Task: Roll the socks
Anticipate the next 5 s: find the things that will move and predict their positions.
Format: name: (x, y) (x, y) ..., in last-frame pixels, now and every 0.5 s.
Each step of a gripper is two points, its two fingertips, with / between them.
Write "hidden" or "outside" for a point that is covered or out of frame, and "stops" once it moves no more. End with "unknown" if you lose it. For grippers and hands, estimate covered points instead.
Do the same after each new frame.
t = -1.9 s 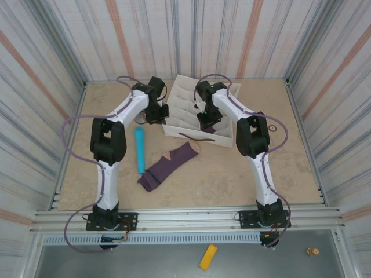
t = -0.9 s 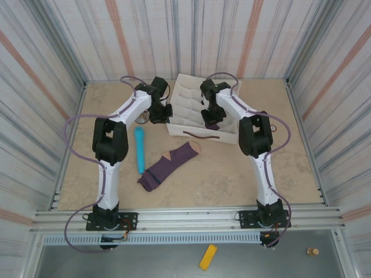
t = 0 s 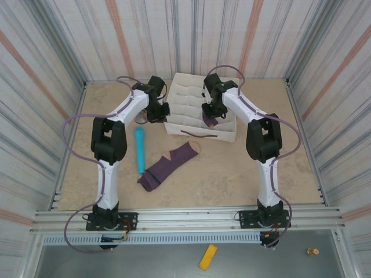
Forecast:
white compartment organizer box: (203, 108) (202, 108) (202, 108) (202, 100) (200, 94) stops
purple sock bundle: (209, 118) (209, 122) (209, 122) (209, 109) (207, 99) stops
robot's left gripper: (166, 122)/(166, 122) (165, 122)/(166, 122) (165, 122)/(166, 122) (168, 120)/(168, 120) (169, 115)/(169, 115) (168, 114)/(169, 114) (168, 114)/(168, 114) (168, 114)/(168, 114) (160, 116)/(175, 112) (158, 128)/(175, 125) (154, 157)/(170, 154)
robot's right gripper: (208, 117)/(211, 117) (206, 123)/(209, 122) (204, 124)/(212, 121) (203, 110)/(217, 105) (211, 108)/(222, 105) (209, 96)/(215, 95) (209, 104)/(211, 104) (209, 110)/(211, 110) (202, 93)/(217, 91) (195, 131)/(210, 127) (192, 149)/(204, 146)

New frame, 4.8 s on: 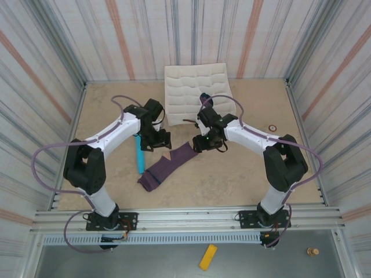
purple socks with tan toes: (169, 165) (169, 165) (181, 157) (192, 149) (195, 147) stops
robot's left gripper: (154, 150)/(171, 148) (152, 161)/(169, 158) (152, 161)/(169, 158) (154, 162)/(170, 158) (161, 164)/(177, 157) (166, 160)/(179, 151) (163, 163)/(173, 156) (164, 162)/(171, 156) (165, 163)/(171, 158) (169, 162)/(170, 162) (174, 163)/(174, 163)
robot's right gripper: (195, 150)/(207, 146) (192, 149)/(202, 147) (202, 144)/(204, 144) (216, 136)/(227, 135) (202, 140)/(219, 136) (192, 159)/(205, 155) (190, 158)/(201, 155) (190, 158)/(201, 155) (190, 159)/(201, 155) (186, 162)/(194, 159) (176, 170)/(182, 166)

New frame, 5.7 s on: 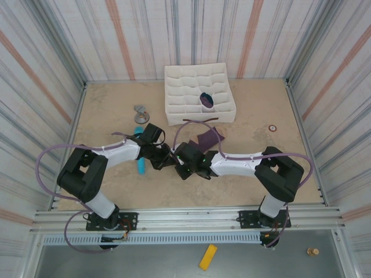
purple socks with tan toes: (199, 147) (199, 146) (201, 146) (204, 144) (207, 141) (207, 141) (207, 141) (204, 143) stops
robot's left gripper: (176, 163)/(176, 163) (177, 162)/(177, 162) (174, 164)/(180, 157) (173, 160)/(181, 152) (176, 160)/(182, 155) (179, 153)/(184, 150) (183, 150)/(183, 150) (179, 155)/(180, 155) (178, 159)/(179, 159) stops
robot's right gripper: (178, 168)/(180, 167) (178, 168)/(181, 166) (180, 166)/(180, 166) (188, 162)/(188, 162) (190, 158)/(190, 158) (190, 157)/(191, 157) (190, 156)/(192, 156) (185, 164)/(195, 158) (181, 167)/(187, 160) (182, 167)/(187, 160) (185, 167)/(187, 164)

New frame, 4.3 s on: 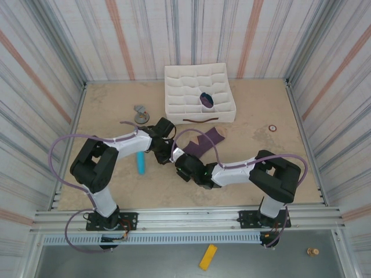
purple socks with tan toes: (201, 145) (202, 145) (203, 144) (207, 143) (212, 144) (215, 145) (216, 146) (216, 147) (210, 152) (206, 154) (205, 155)
robot's left gripper: (177, 160)/(178, 160) (178, 161)/(179, 160) (175, 163)/(183, 156) (177, 157)/(184, 151) (185, 157)/(190, 153) (191, 154)/(196, 151) (196, 153)/(200, 150) (195, 153)/(196, 152) (186, 160)/(187, 159) (184, 162)/(185, 161) (184, 163)/(185, 162)
robot's right gripper: (180, 164)/(185, 158) (183, 168)/(188, 162) (186, 164)/(187, 163) (191, 160)/(191, 160) (196, 159)/(197, 160) (199, 159)/(200, 159) (199, 158)/(200, 159) (200, 155)/(205, 160) (192, 164)/(202, 160) (189, 177)/(198, 167) (188, 172)/(193, 166)

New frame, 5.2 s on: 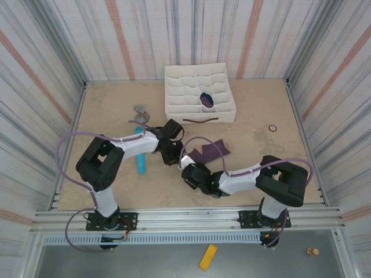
purple socks with tan toes: (205, 155) (209, 153) (214, 153) (218, 152) (219, 152) (218, 153) (213, 153) (204, 154) (196, 155) (195, 155) (198, 152)
robot's left gripper: (183, 162)/(185, 161) (179, 157)/(189, 150) (183, 155)/(192, 149) (190, 160)/(198, 156) (196, 157)/(201, 155) (199, 156)/(201, 155) (183, 158)/(185, 157) (173, 161)/(175, 160) (174, 162)/(175, 161) (174, 163)/(176, 162) (169, 162)/(181, 152)
robot's right gripper: (190, 168)/(191, 167) (196, 167)/(197, 167) (203, 166)/(204, 166) (205, 165)/(206, 165) (205, 164)/(206, 165) (205, 163)/(206, 164) (195, 163)/(205, 163) (183, 175)/(193, 165) (178, 174)/(185, 163) (181, 170)/(185, 166) (185, 165)/(187, 164)

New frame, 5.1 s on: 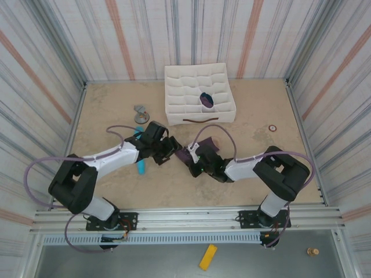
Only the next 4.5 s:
purple socks with tan toes: (198, 151) (202, 150) (206, 149) (209, 149) (211, 148) (206, 150) (201, 153) (197, 155) (197, 155) (201, 155)
robot's left gripper: (170, 158)/(182, 148) (175, 155)/(186, 148) (181, 157)/(189, 152) (185, 157)/(192, 153) (194, 152)/(195, 151) (184, 154)/(186, 153) (180, 159)/(182, 158) (180, 160)/(182, 159) (181, 160)/(183, 158) (175, 161)/(185, 152)
robot's right gripper: (187, 163)/(188, 162) (189, 162)/(190, 162) (194, 160)/(195, 161) (196, 160)/(197, 161) (197, 159)/(198, 160) (195, 155)/(203, 160) (185, 170)/(195, 163) (184, 170)/(192, 161) (188, 166)/(188, 165) (192, 166)/(194, 165)

